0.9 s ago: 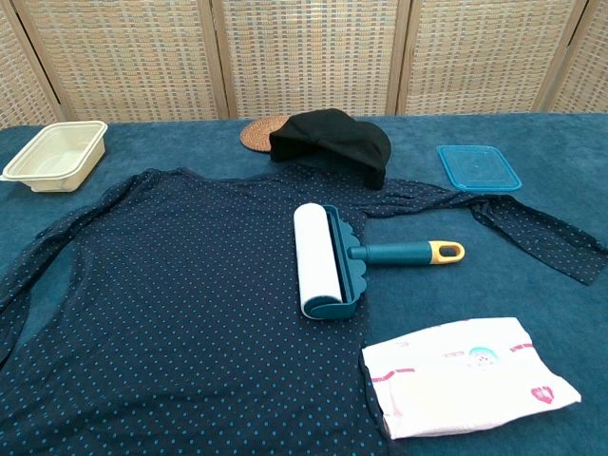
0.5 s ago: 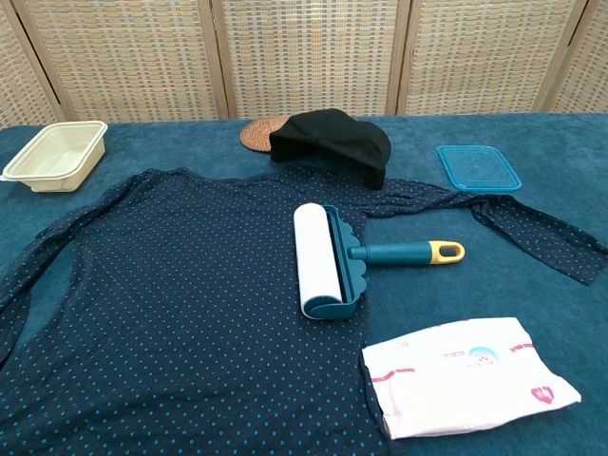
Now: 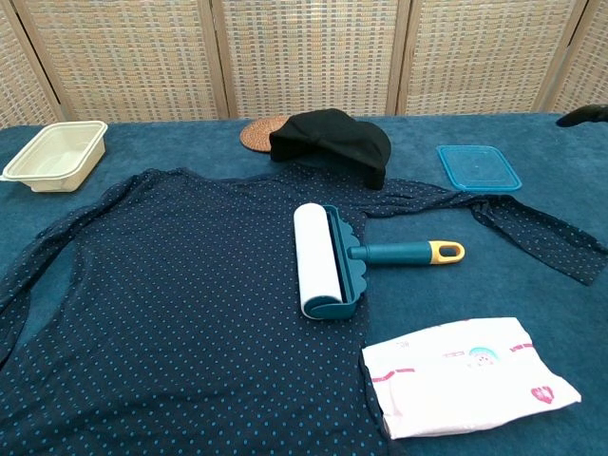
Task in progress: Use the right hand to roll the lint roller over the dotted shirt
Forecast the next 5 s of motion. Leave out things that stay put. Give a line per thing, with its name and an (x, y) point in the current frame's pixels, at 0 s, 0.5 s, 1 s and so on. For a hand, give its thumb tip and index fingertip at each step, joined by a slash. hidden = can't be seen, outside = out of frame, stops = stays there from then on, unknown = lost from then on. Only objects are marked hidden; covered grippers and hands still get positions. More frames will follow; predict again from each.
teal lint roller with white roll: (351, 258) (351, 258) (351, 258) (351, 258) (351, 258) (348, 254) (334, 230) (277, 230) (256, 257) (323, 229) (336, 227)
right robot hand: (606, 204)/(558, 123) (468, 247)/(422, 167) (424, 263)/(394, 212) (410, 266)/(386, 230) (395, 269)/(376, 241) (385, 265)/(370, 241) (372, 232)/(354, 209) (313, 224)/(293, 205) (292, 235)/(271, 225) (353, 206)/(333, 198) (365, 207)/(345, 200)

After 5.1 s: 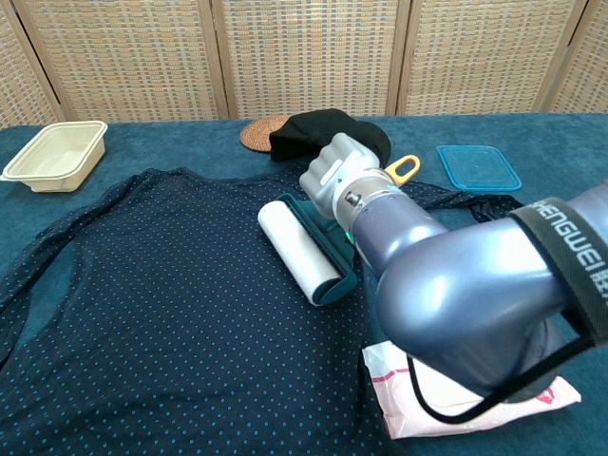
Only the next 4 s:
teal lint roller with white roll: (329, 232) (252, 280) (282, 262) (335, 235) (294, 258) (260, 278) (296, 259) (358, 240) (369, 240)
right robot hand: (359, 213)/(338, 206) (285, 251)/(263, 254) (314, 234)/(293, 236) (366, 208)/(345, 209) (325, 227)/(304, 232) (292, 243)/(270, 252) (331, 227)/(309, 234) (401, 211)/(379, 210) (443, 183)/(390, 108)

